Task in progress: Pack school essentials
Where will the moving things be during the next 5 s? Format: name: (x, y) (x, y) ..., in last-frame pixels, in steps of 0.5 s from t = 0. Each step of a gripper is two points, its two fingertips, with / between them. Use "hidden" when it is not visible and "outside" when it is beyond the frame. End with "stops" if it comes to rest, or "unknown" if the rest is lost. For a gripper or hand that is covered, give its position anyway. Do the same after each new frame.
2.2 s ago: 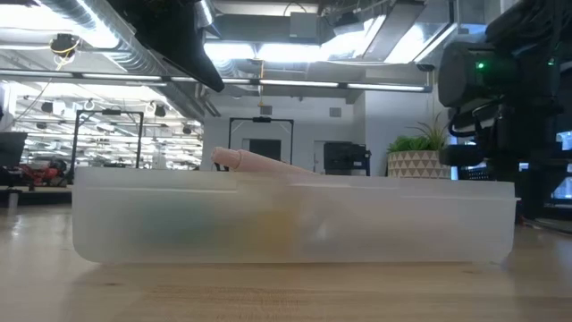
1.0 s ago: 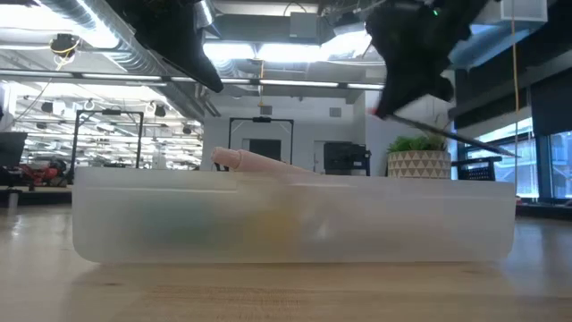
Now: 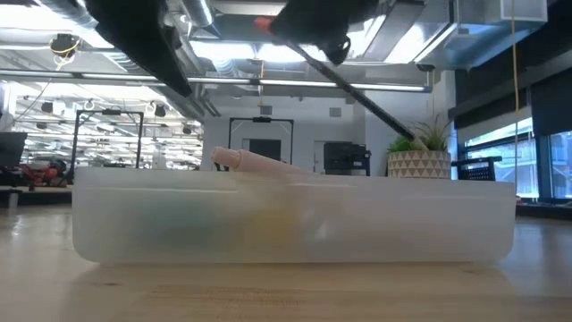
translucent pencil case with orange lid: (294, 217) (299, 217) (304, 217) (309, 217) stops
black pencil with orange eraser cap: (344, 87) (337, 104) (329, 121) (322, 138) (320, 139) (306, 152) (271, 183) stops
pink highlighter: (306, 186) (313, 188) (321, 190) (329, 192) (329, 192) (331, 194) (339, 205) (344, 211) stops
teal stationery item: (179, 225) (185, 225) (192, 225) (198, 225) stops
yellow stationery item: (266, 231) (273, 230) (279, 230) (285, 229) stops
robot's left gripper: (189, 94)/(186, 90) (162, 81)/(154, 75) (165, 81)/(157, 75) (165, 80)/(158, 75) (165, 80)/(158, 75) (165, 81)/(158, 75) (165, 81)/(158, 75) (167, 80)/(159, 74) (179, 62)/(171, 55) outside outside
robot's right gripper: (271, 34)/(271, 40) (244, 79)/(244, 84) (244, 107)/(245, 111) (248, 102)/(247, 107) (248, 99)/(248, 110) (247, 101)/(246, 114) (248, 100)/(246, 112) (307, 61)/(302, 75) (529, 12)/(505, 41) outside outside

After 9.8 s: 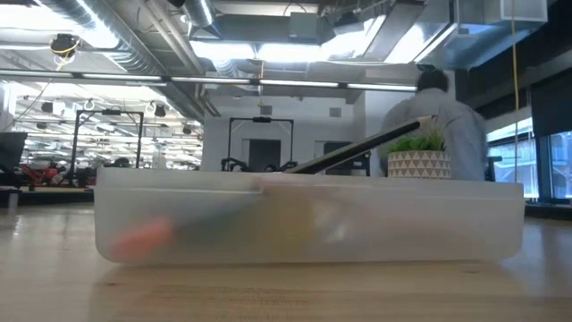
black pencil with orange eraser cap: (273, 183) (273, 183) (273, 183) (273, 183) (273, 183) (273, 183) (273, 183) (282, 195) (292, 210) (302, 224) (304, 227)
pink highlighter: (344, 211) (344, 211) (344, 211) (344, 211) (344, 211) (344, 211) (344, 211) (339, 220) (333, 231) (327, 242) (326, 244)
small blue stationery item: hidden hidden hidden hidden hidden (404, 106) (397, 163) (389, 188) (381, 204) (372, 221) (371, 224)
robot's right gripper: outside outside outside outside outside (400, 101)/(395, 108) (360, 140)/(356, 145) (372, 166)/(367, 169) (373, 165)/(365, 169) (375, 161)/(365, 167) (357, 114)/(354, 117)

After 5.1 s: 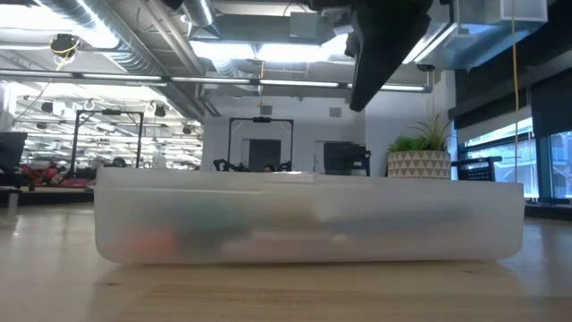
translucent pencil case with orange lid: (309, 217) (309, 217) (309, 217) (309, 217) (309, 217) (298, 215) (296, 213) (298, 210) (299, 207) (302, 210) (288, 209)
black pencil with orange eraser cap: (304, 227) (304, 227) (304, 227) (304, 227) (304, 227) (297, 226) (296, 224) (298, 223) (299, 221) (301, 220) (288, 219)
pink highlighter: (326, 244) (326, 244) (326, 244) (326, 244) (326, 244) (320, 243) (320, 240) (322, 237) (324, 233) (329, 231) (310, 230)
teal stationery item: (198, 225) (198, 225) (198, 225) (198, 225) (198, 225) (196, 224) (204, 222) (214, 220) (223, 218) (232, 218) (214, 217)
yellow stationery item: (285, 229) (285, 229) (285, 229) (285, 229) (285, 229) (279, 226) (281, 223) (286, 221) (291, 218) (298, 216) (279, 216)
small blue stationery item: (371, 224) (371, 224) (371, 224) (371, 224) (371, 224) (361, 222) (357, 220) (355, 218) (353, 216) (353, 215) (340, 214)
robot's left gripper: outside (198, 52)/(192, 44) (163, 93)/(162, 92) (156, 165)/(156, 165) (155, 171)/(155, 171) (149, 175)/(149, 175) (151, 177)/(151, 177) (149, 178)/(149, 178) (161, 179)/(161, 179) (162, 180)/(162, 180) (167, 141)/(167, 141)
robot's right gripper: (352, 110)/(351, 111) (370, 100)/(370, 100) (396, 163)/(396, 162) (377, 199)/(377, 199) (363, 221)/(363, 221) (339, 209)/(339, 209) (339, 208)/(339, 208) (337, 206)/(337, 206) (321, 202)/(320, 202) (312, 207)/(312, 207) (313, 208)/(313, 208)

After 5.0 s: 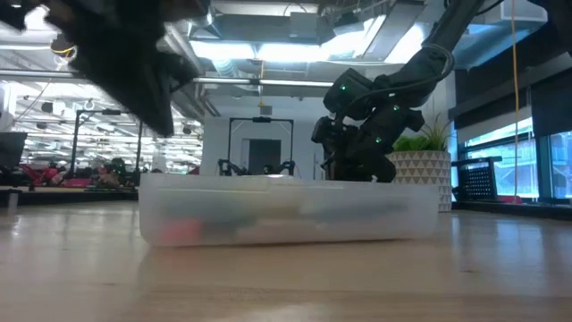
translucent pencil case with orange lid: (288, 209) (288, 209) (288, 209) (295, 209) (307, 208) (304, 206) (277, 204) (250, 215) (250, 215) (235, 217) (221, 219)
black pencil with orange eraser cap: (288, 219) (288, 219) (288, 219) (296, 218) (308, 219) (307, 220) (280, 220) (252, 222) (252, 222) (237, 223) (221, 225)
pink highlighter: (310, 230) (310, 230) (310, 230) (317, 230) (333, 231) (328, 232) (287, 237) (248, 241) (248, 241) (231, 245) (212, 248)
teal stationery item: (214, 217) (214, 217) (214, 217) (223, 217) (237, 217) (230, 218) (184, 219) (143, 220) (143, 220) (120, 221) (96, 223)
yellow stationery item: (279, 216) (279, 216) (279, 216) (286, 216) (302, 216) (296, 218) (251, 219) (209, 220) (209, 220) (192, 222) (170, 223)
small blue stationery item: (340, 214) (340, 214) (340, 214) (345, 214) (358, 215) (355, 216) (321, 218) (288, 219) (288, 219) (275, 221) (259, 224)
robot's left gripper: (167, 141)/(167, 141) (135, 156)/(135, 156) (154, 201)/(154, 201) (171, 200)/(171, 200) (179, 190)/(179, 190) (182, 185)/(182, 185) (184, 181)/(184, 181) (186, 177)/(186, 177) (169, 191)/(169, 191) (160, 199)/(160, 199) (158, 208)/(158, 208)
robot's right gripper: (313, 208)/(313, 208) (313, 208)/(313, 208) (313, 208)/(313, 208) (312, 207)/(311, 207) (313, 208)/(313, 208) (312, 208)/(312, 208) (308, 189)/(308, 189) (309, 188)/(309, 188) (341, 208)/(341, 208) (331, 205)/(331, 205) (337, 209)/(336, 209)

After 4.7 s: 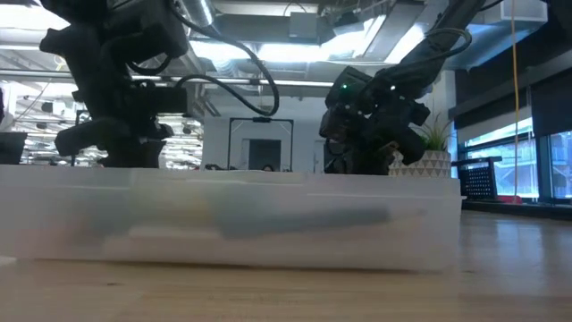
translucent pencil case with orange lid: (224, 218) (218, 220) (212, 222) (206, 225) (201, 229) (200, 231) (197, 233) (197, 233) (206, 232) (215, 231) (227, 210)
black pencil with orange eraser cap: (227, 224) (216, 226) (206, 227) (190, 230) (161, 236) (127, 242) (89, 247) (89, 247) (95, 246) (101, 245) (98, 242)
pink highlighter: (220, 247) (206, 250) (192, 252) (169, 257) (139, 263) hidden hidden hidden hidden hidden hidden
teal stationery item: (105, 222) (90, 223) (75, 225) (54, 227) (31, 229) hidden hidden hidden hidden hidden hidden
yellow stationery item: (181, 223) (164, 224) (147, 225) (119, 227) (80, 230) hidden hidden hidden hidden hidden hidden
small blue stationery item: (266, 223) (254, 224) (241, 226) (218, 229) (188, 233) hidden hidden hidden hidden hidden hidden
robot's left gripper: (159, 200)/(159, 200) (160, 209)/(160, 209) (160, 209)/(160, 209) (170, 204)/(170, 204) (173, 202)/(173, 202) (175, 201)/(175, 201) (173, 189)/(173, 189) (147, 105)/(147, 105) (64, 71)/(64, 71) (5, 178)/(5, 178) (49, 186)/(49, 186)
robot's right gripper: (331, 203)/(331, 204) (340, 211)/(340, 211) (331, 218)/(331, 218) (327, 208)/(327, 208) (334, 193)/(333, 193) (334, 170)/(334, 170) (338, 166)/(338, 167) (337, 165)/(336, 166) (332, 171)/(331, 171) (332, 171)/(331, 171) (322, 136)/(322, 136)

